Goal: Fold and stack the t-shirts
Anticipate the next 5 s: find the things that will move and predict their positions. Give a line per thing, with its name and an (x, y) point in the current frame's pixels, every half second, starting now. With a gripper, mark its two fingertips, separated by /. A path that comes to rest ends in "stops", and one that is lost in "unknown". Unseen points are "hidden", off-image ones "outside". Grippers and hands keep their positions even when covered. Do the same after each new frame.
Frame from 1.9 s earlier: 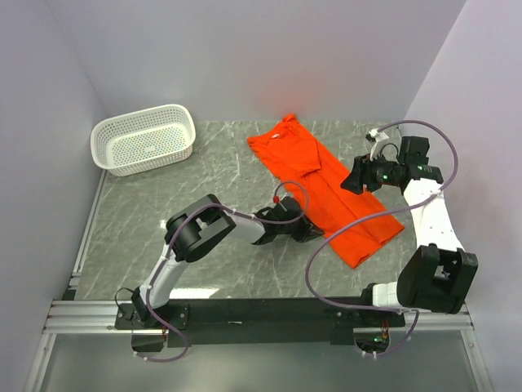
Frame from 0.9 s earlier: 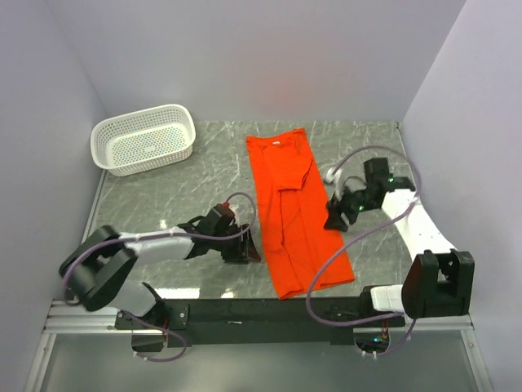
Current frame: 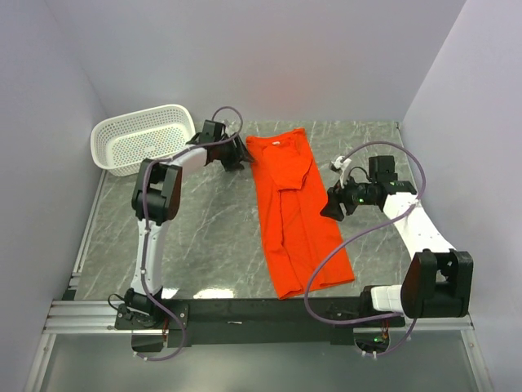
orange t-shirt: (296, 213) (296, 213) (283, 201) stops
robot's left gripper: (244, 168)/(254, 161) (252, 156)/(252, 156) (238, 146)/(239, 144) (226, 150)/(236, 145) (250, 228)/(260, 250) (269, 255)/(272, 276) (272, 256)/(275, 278) (276, 263)/(277, 283) (276, 272)/(276, 272) stops
robot's right gripper: (321, 213)/(329, 201) (325, 210)/(333, 200) (325, 211)/(333, 200) (321, 237)/(323, 213) (333, 252)/(330, 231) (335, 254)/(332, 233) (335, 255)/(332, 234) (334, 254)/(331, 234) (332, 262)/(325, 244) (329, 268)/(320, 253) (323, 259)/(323, 259)

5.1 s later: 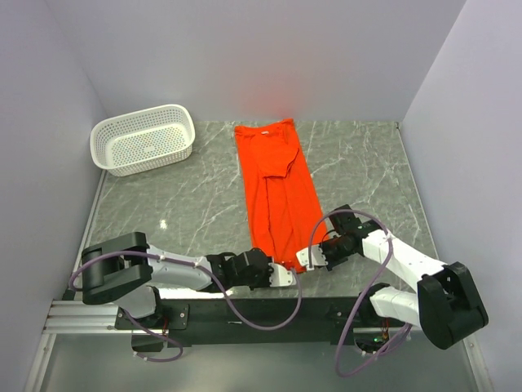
orange t-shirt: (281, 198) (278, 189) (276, 179) (275, 173) (275, 171) (275, 171) (275, 171) (275, 171) (274, 170) (274, 172) (274, 177)
robot's left gripper: (273, 274)/(273, 274) (272, 240)/(272, 240) (267, 184)/(267, 184) (261, 175)/(261, 175) (259, 173)/(259, 173) (256, 171)/(256, 171) (238, 140)/(254, 154) (250, 205)/(255, 225) (252, 202)/(254, 214) (253, 207)/(253, 209) (255, 222)/(255, 222)
robot's right gripper: (322, 259)/(322, 259) (310, 230)/(310, 230) (302, 183)/(302, 183) (299, 169)/(299, 169) (298, 165)/(298, 165) (297, 162)/(297, 162) (298, 163)/(310, 153) (312, 219)/(309, 201) (310, 212)/(308, 197) (307, 201)/(307, 201) (310, 217)/(310, 217)

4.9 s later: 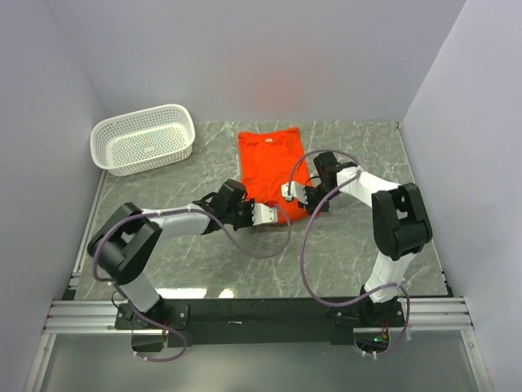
orange t-shirt: (274, 176) (276, 177) (277, 178) (276, 175) (275, 174) (275, 174) (276, 173) (275, 173) (293, 173) (355, 171) (366, 169)
robot's left gripper: (254, 218)/(254, 218) (253, 235)/(253, 235) (250, 173)/(250, 173) (245, 163)/(245, 163) (238, 157)/(244, 166) (220, 129)/(242, 135) (238, 193)/(253, 188) (242, 184)/(256, 179) (218, 172)/(236, 168) (209, 194)/(226, 191) (202, 193)/(221, 190)
robot's right gripper: (309, 213)/(309, 213) (312, 216)/(312, 216) (295, 156)/(295, 156) (293, 149)/(293, 149) (291, 151)/(294, 148) (292, 153)/(306, 147) (296, 168)/(311, 167) (292, 173)/(302, 175) (308, 179)/(308, 179) (382, 177)/(383, 177) (388, 176)/(409, 171)

